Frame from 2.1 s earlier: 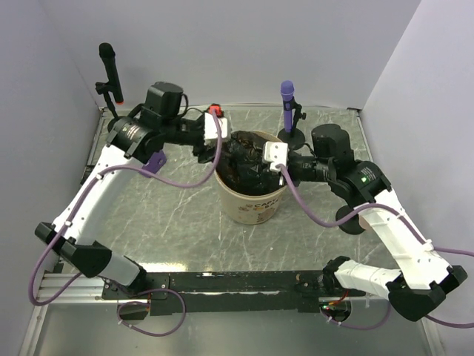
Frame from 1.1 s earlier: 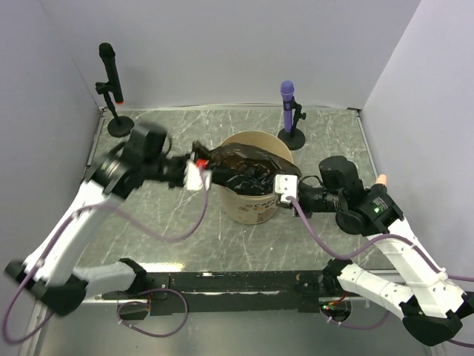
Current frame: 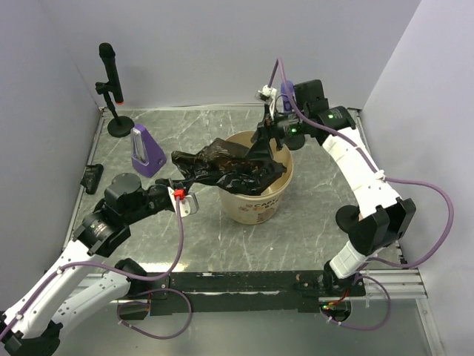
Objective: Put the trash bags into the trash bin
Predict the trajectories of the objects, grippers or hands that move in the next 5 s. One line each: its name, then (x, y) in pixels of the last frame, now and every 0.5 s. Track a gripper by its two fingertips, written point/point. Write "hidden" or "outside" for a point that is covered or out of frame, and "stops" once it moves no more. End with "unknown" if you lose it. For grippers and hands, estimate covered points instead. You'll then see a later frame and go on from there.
black trash bag: (233, 167) (235, 166) (238, 160) (241, 162) (245, 162) (250, 162) (254, 162) (251, 160) (249, 158) (248, 158) (256, 154)
robot's left gripper: (194, 179)/(194, 179) (192, 184)/(192, 184) (191, 150)/(202, 175) (194, 136)/(208, 154) (216, 146)/(216, 146) (218, 143)/(218, 143) (218, 134)/(218, 134) (206, 127)/(206, 127) (204, 121)/(204, 121) (202, 116)/(202, 116) (207, 114)/(207, 114)
robot's right gripper: (244, 158)/(250, 142) (243, 158)/(243, 158) (258, 154)/(258, 154) (264, 158)/(264, 158) (272, 161)/(273, 160) (272, 156)/(286, 128) (250, 155)/(256, 133) (264, 145)/(264, 142) (265, 152)/(269, 140) (265, 160)/(269, 147) (280, 144)/(280, 144)

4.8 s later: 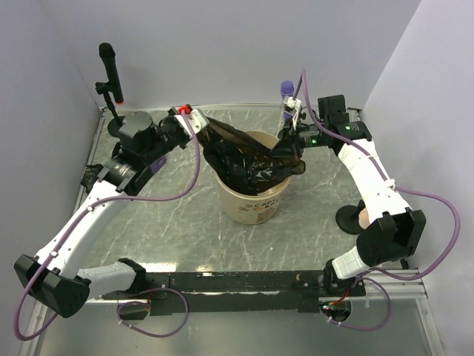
black trash bag: (248, 158) (261, 153) (263, 157) (260, 170) (263, 171) (264, 170) (264, 170) (260, 171) (259, 172) (254, 174) (253, 179)
beige trash bin: (253, 178) (253, 179) (253, 181) (253, 197) stops
robot's left gripper: (201, 115)/(201, 115) (216, 111)/(216, 111) (210, 149)/(210, 149) (204, 171)/(204, 171) (184, 149)/(192, 163) (215, 143)/(218, 155) (223, 160)/(223, 160) (213, 158)/(213, 158) (222, 160)/(223, 166) (220, 158)/(220, 158) (206, 187)/(206, 187)
robot's right gripper: (270, 154)/(270, 154) (286, 132)/(286, 132) (287, 151)/(287, 151) (288, 169)/(288, 169) (307, 154)/(315, 150) (278, 161)/(285, 153) (276, 158)/(276, 158) (279, 164)/(280, 163) (274, 170)/(279, 159) (276, 168)/(276, 168) (277, 201)/(278, 196)

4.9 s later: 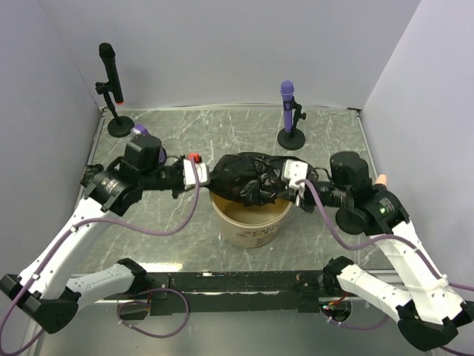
black trash bag: (255, 178) (250, 181) (246, 185) (250, 189) (249, 189) (248, 190) (248, 191) (243, 190) (244, 185) (249, 183) (253, 181)
robot's left gripper: (207, 181)/(207, 181) (206, 189)/(206, 189) (203, 189)/(203, 189) (199, 213)/(199, 214) (196, 174)/(200, 189) (233, 175)/(232, 186) (236, 192)/(234, 200) (235, 197)/(235, 197) (222, 174)/(222, 174) (209, 171)/(209, 171) (198, 157)/(198, 157)
robot's right gripper: (277, 195)/(277, 195) (258, 178)/(262, 160) (259, 186)/(259, 186) (271, 223)/(271, 223) (267, 215)/(267, 215) (263, 207)/(263, 207) (261, 203)/(261, 203) (262, 202)/(262, 201) (282, 179)/(282, 179) (290, 182)/(290, 182) (297, 162)/(297, 162)

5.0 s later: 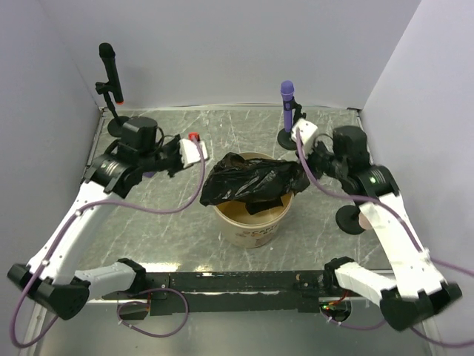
black trash bag: (253, 181) (254, 175) (255, 173) (255, 173) (256, 175) (253, 188) (249, 198) stops
robot's left gripper: (198, 157)/(198, 157) (189, 177)/(189, 180) (200, 190)/(203, 205) (208, 189)/(210, 201) (205, 184)/(205, 184) (193, 191)/(193, 191) (190, 212)/(190, 212) (187, 223)/(187, 223) (199, 201)/(199, 201) (188, 194)/(191, 210) (206, 157)/(208, 172)
robot's right gripper: (296, 162)/(296, 162) (305, 150)/(316, 141) (299, 197)/(308, 185) (292, 182)/(300, 172) (296, 176)/(296, 176) (301, 203)/(301, 203) (304, 225)/(304, 225) (303, 230)/(303, 230) (298, 217)/(298, 217) (301, 224)/(304, 214) (281, 181)/(285, 172)

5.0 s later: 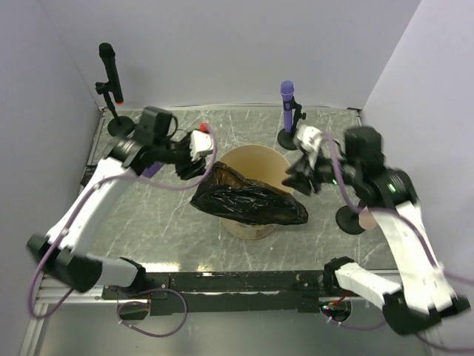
black trash bag: (247, 199) (248, 199) (249, 200) (252, 197) (254, 193) (254, 188) (253, 184) (253, 183) stops
robot's left gripper: (206, 157)/(208, 172) (223, 158)/(222, 173) (233, 175)/(232, 177) (234, 156)/(234, 156) (236, 150)/(236, 150) (234, 139)/(234, 139) (232, 136)/(232, 136) (233, 134)/(233, 134) (228, 127)/(228, 127) (230, 133)/(230, 133) (233, 139)/(233, 140)
robot's right gripper: (281, 181)/(284, 172) (267, 189)/(269, 178) (269, 195)/(269, 191) (265, 189)/(267, 180) (260, 176)/(262, 169) (268, 169)/(269, 168) (280, 167)/(285, 161) (279, 176)/(284, 170) (289, 164)/(289, 164) (295, 165)/(298, 164) (293, 177)/(300, 173)

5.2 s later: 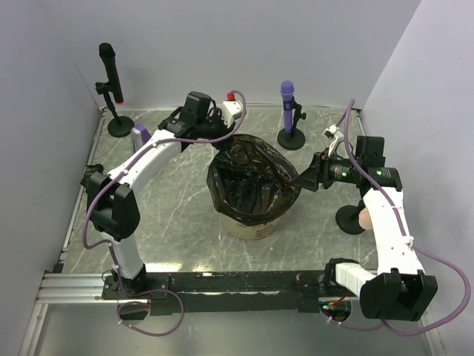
black trash bag: (253, 180) (253, 181) (245, 189) (237, 195) (238, 196) (239, 196) (245, 198) stops
beige trash bin: (254, 192) (254, 192) (241, 199) (232, 205) (232, 205) (232, 205) (237, 207) (240, 209) stops
robot's left gripper: (233, 140)/(234, 140) (234, 142)/(234, 143) (230, 140)/(230, 140) (210, 157)/(210, 157) (186, 190)/(186, 190) (180, 187)/(191, 212) (199, 202)/(200, 207) (197, 214)/(197, 214) (194, 208)/(195, 228) (201, 187)/(203, 210) (203, 202)/(203, 202)
robot's right gripper: (293, 181)/(300, 177) (292, 185)/(296, 183) (289, 181)/(289, 181) (280, 175)/(280, 175) (273, 192)/(273, 192) (276, 195)/(276, 195) (276, 197)/(276, 197) (278, 201)/(278, 201) (280, 207)/(280, 207) (279, 205)/(279, 205) (278, 201)/(278, 201)

